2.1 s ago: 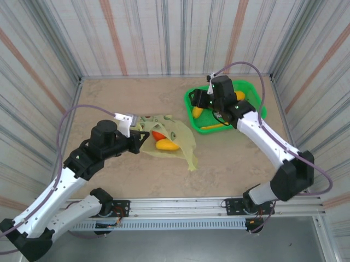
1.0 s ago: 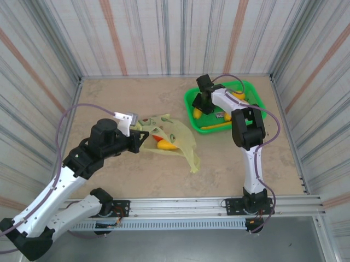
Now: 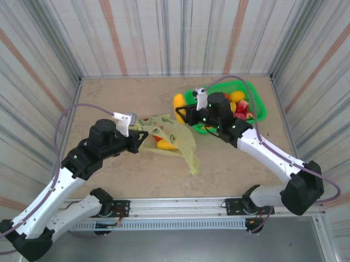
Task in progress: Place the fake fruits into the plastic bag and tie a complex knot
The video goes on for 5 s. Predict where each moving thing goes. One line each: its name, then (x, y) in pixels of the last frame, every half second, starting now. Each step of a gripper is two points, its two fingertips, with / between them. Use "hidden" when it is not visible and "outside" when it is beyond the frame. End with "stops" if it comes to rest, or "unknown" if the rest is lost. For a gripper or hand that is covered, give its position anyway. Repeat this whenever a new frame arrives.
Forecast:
yellow-green plastic bag: (169, 139) (168, 140) (166, 140) (165, 142) (163, 144) (162, 145) (162, 145) (162, 145) (162, 145) (161, 140) (162, 147)
smooth yellow mango: (168, 145) (165, 146) (162, 147) (161, 150) (160, 154) (160, 154) (160, 154) (160, 154) (160, 154) (165, 154) (175, 168)
orange fruit: (159, 135) (158, 135) (157, 135) (157, 134) (157, 133) (157, 133) (157, 133) (157, 133) (157, 133) (157, 139) (164, 157)
oblong yellow fruit: (180, 109) (172, 123) (164, 137) (162, 144) (165, 146) (166, 147) (166, 147) (166, 147) (166, 147) (164, 148) (159, 165)
robot's left gripper: (147, 134)/(147, 134) (147, 133)/(147, 133) (145, 133)/(146, 133) (145, 132)/(145, 132) (145, 133)/(146, 133) (147, 133)/(147, 133) (146, 132)/(146, 132) (145, 132)/(146, 132) (145, 132)/(146, 132) (136, 125)/(136, 125) (133, 116)/(133, 116)
robot's right gripper: (177, 109)/(184, 107) (157, 135)/(162, 129) (154, 142)/(160, 135) (156, 148)/(165, 136) (164, 132)/(174, 120) (179, 119)/(192, 116) (177, 163)/(187, 157) (185, 191)/(187, 173) (181, 191)/(178, 177) (171, 141)/(171, 141) (176, 112)/(176, 112)

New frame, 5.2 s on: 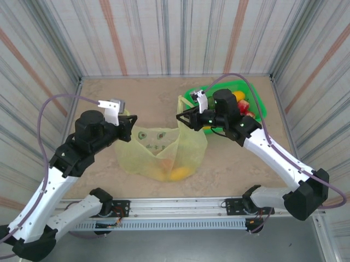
yellow-green plastic bag: (162, 150) (159, 148) (151, 147) (144, 150) (141, 153) (141, 153) (141, 154) (142, 154) stops
smooth yellow mango: (179, 174) (178, 172) (174, 169) (166, 169) stops
orange fruit: (166, 164) (166, 163) (162, 158) (157, 155) stops
oblong yellow fruit: (157, 172) (156, 171) (150, 168) (143, 166) stops
dark green avocado: (211, 103) (211, 103) (211, 103) (211, 103) (209, 104) (206, 105) (198, 108) (175, 115) (153, 123) (135, 152) (128, 168)
robot's left gripper: (136, 117)/(136, 118) (126, 112)/(126, 112) (97, 113)/(97, 112) (125, 114)/(126, 114) (127, 115)/(128, 115) (128, 116)/(128, 116) (127, 116)/(128, 116) (126, 113)/(126, 113) (123, 114)/(123, 114) stops
robot's right gripper: (177, 117)/(181, 114) (184, 110)/(191, 105) (197, 83)/(207, 85) (205, 98)/(219, 102) (200, 99)/(214, 102) (201, 103)/(211, 106) (203, 98)/(212, 101) (173, 80)/(183, 81) (141, 111)/(151, 109) (134, 134)/(144, 131) (145, 136)/(155, 132)

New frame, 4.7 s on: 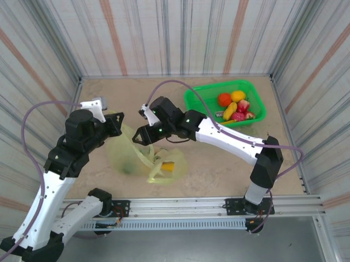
yellow-green plastic bag: (142, 156) (142, 157) (141, 157) (141, 155) (146, 141) (147, 143) (145, 141) (151, 137) (153, 140) stops
smooth yellow mango: (165, 166) (164, 168) hidden (167, 170) (167, 159) (169, 153) (164, 155) (163, 158) stops
orange fruit: (156, 156) (157, 156) hidden hidden (156, 151) (157, 148) (154, 147) (155, 145) stops
oblong yellow fruit: (144, 166) (144, 166) hidden (144, 163) (147, 161) (150, 159) (147, 156) (144, 152) (143, 150) stops
dark green avocado: (128, 166) (128, 168) (130, 171) (131, 171) (132, 165) (135, 166) (133, 163) (131, 153) stops
robot's left gripper: (122, 115)/(123, 115) (123, 117)/(123, 117) (126, 116)/(126, 116) (126, 110)/(126, 110) (115, 101)/(115, 101) (133, 107)/(133, 107) (136, 103)/(136, 103) (140, 101)/(140, 101) (137, 116)/(138, 116) stops
robot's right gripper: (134, 140)/(144, 136) (164, 118)/(174, 116) (147, 162)/(149, 149) (139, 189)/(140, 172) (172, 136)/(180, 129) (157, 130)/(163, 122) (146, 143)/(151, 137) (154, 143)/(163, 136) (155, 134)/(165, 125) (183, 92)/(196, 90) (217, 97)/(233, 100)

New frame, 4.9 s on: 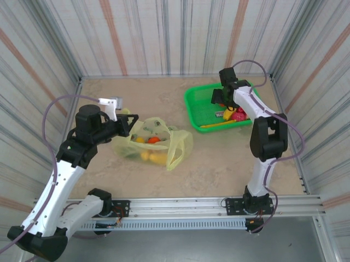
orange fruit: (154, 143) (154, 143) (154, 143) (154, 143) (153, 146) (149, 154) (145, 161) stops
orange fruit: (224, 99) (223, 99) (221, 98) (197, 99) (162, 109) (158, 129) (154, 145) stops
ridged yellow fruit: (230, 111) (230, 111) (230, 111) (230, 111) hidden hidden (230, 111) hidden (230, 111) (229, 110) (224, 103)
robot's right gripper: (215, 100)/(231, 103) (214, 95)/(229, 96) (214, 102)/(226, 102) (196, 88)/(209, 87) (146, 128)/(153, 121) (139, 145)/(149, 137) (143, 138)/(151, 130) (194, 98)/(207, 99) (225, 104)/(237, 110) (224, 106)/(235, 111) (222, 106)/(229, 109)

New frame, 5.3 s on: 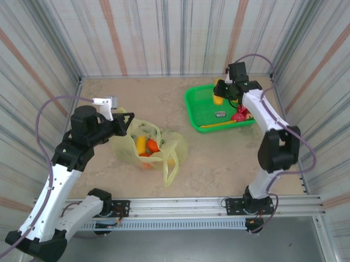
ridged yellow fruit: (219, 92) (183, 113) (147, 135) (148, 147) (147, 146) stops
robot's right gripper: (214, 90)/(221, 92) (164, 115)/(169, 111) (143, 136)/(146, 132) (141, 145)/(147, 139) (148, 129)/(153, 123) (188, 99)/(197, 97) (219, 112)/(233, 115) (227, 114)/(239, 117) (229, 117)/(236, 119) (230, 115)/(230, 115) (217, 114)/(229, 114)

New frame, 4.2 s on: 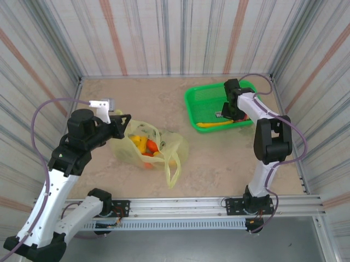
yellow banana: (214, 124) (215, 125) (215, 126) (215, 127) (214, 126) (214, 126) (214, 123) (213, 120) (200, 107) (177, 105) (151, 122)
robot's right gripper: (230, 117)/(233, 118) (226, 113)/(232, 115) (214, 120)/(227, 119) (213, 124)/(224, 123) (221, 102)/(230, 107) (207, 113)/(216, 121) (205, 124)/(213, 132) (207, 122)/(209, 124) (206, 103)/(209, 106) (167, 110)/(170, 109) (139, 132)/(141, 128)

